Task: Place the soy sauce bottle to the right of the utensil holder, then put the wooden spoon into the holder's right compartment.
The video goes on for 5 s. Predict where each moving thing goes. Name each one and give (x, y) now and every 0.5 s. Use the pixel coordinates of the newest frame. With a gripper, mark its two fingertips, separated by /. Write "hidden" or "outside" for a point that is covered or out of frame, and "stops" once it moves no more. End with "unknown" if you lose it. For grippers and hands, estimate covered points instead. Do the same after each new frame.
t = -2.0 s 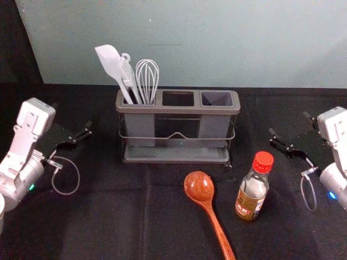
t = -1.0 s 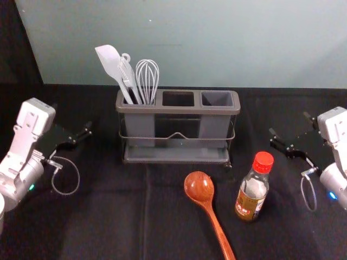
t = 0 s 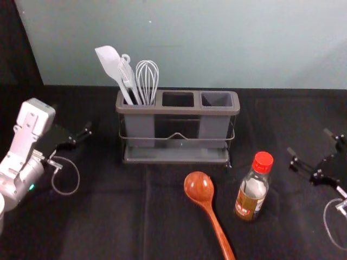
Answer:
soy sauce bottle with red cap: (253, 188) (253, 188) (253, 188) (253, 188) (253, 188) (255, 185) (261, 178) (267, 170) (283, 163) (291, 158) (280, 146)
robot's right gripper: (288, 152)/(322, 133) (284, 136)/(318, 118) (251, 154)/(281, 134) (239, 168)/(268, 146) (238, 168)/(265, 147) (244, 164)/(258, 153) (249, 155)/(261, 146) (262, 143)/(274, 135) (278, 135)/(291, 128) (288, 130)/(300, 123) (276, 119)/(288, 113)

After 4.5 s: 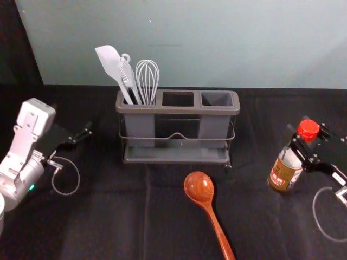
soy sauce bottle with red cap: (292, 158) (279, 145) (261, 131) (252, 125) (253, 125) (252, 125) (251, 125) (250, 126) stops
robot's right gripper: (288, 129)/(300, 123) (274, 118)/(286, 112) (255, 105)/(267, 99) (248, 99)/(259, 94) (248, 99)/(259, 94) (248, 98)/(259, 94) (248, 93)/(267, 85) (249, 81)/(280, 67) (214, 135)/(241, 109) (199, 194)/(220, 165) (199, 190)/(221, 162)

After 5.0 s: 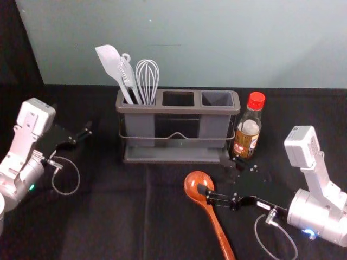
wooden spoon: (208, 207) (208, 207) (208, 207) (208, 207) (208, 207) (208, 207) (208, 207) (208, 207) (208, 208) (221, 200) (234, 192)
robot's right gripper: (199, 190)/(221, 162) (195, 203)/(215, 173) (196, 213)/(219, 187) (191, 203)/(216, 180) (185, 195)/(210, 173) (183, 196)/(207, 174) (183, 198)/(207, 176) (184, 199)/(209, 177) (185, 200)/(206, 181) (190, 189)/(212, 168) (208, 180)/(231, 155)

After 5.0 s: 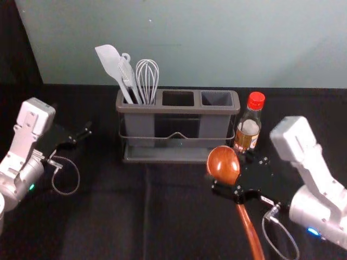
wooden spoon: (234, 192) (248, 165) (254, 156) (255, 155) (257, 134) (243, 98) (229, 63) (220, 52) (212, 46) (210, 56) (211, 74)
robot's right gripper: (208, 180)/(231, 155) (223, 151)/(253, 124) (233, 140)/(266, 114) (233, 140)/(266, 114) (237, 123)/(271, 97) (219, 86)/(249, 56) (204, 53)/(233, 21) (193, 32)/outside (187, 29)/outside (186, 51)/(211, 23) (190, 67)/(215, 40)

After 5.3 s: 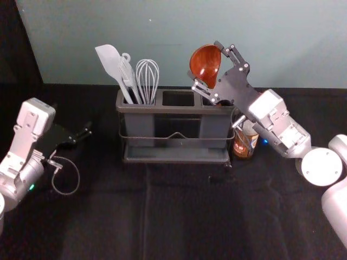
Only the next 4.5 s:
wooden spoon: (210, 81) (211, 82) (208, 91) (205, 100) stops
robot's right gripper: (190, 73)/(214, 46) (190, 73)/(215, 47) (189, 73)/(218, 42) (215, 51)/(250, 21) (273, 32)/(317, 8) (289, 55)/(330, 37) (290, 96)/(325, 83) (288, 109)/(321, 95) (284, 113)/(318, 99) (285, 112)/(319, 98)

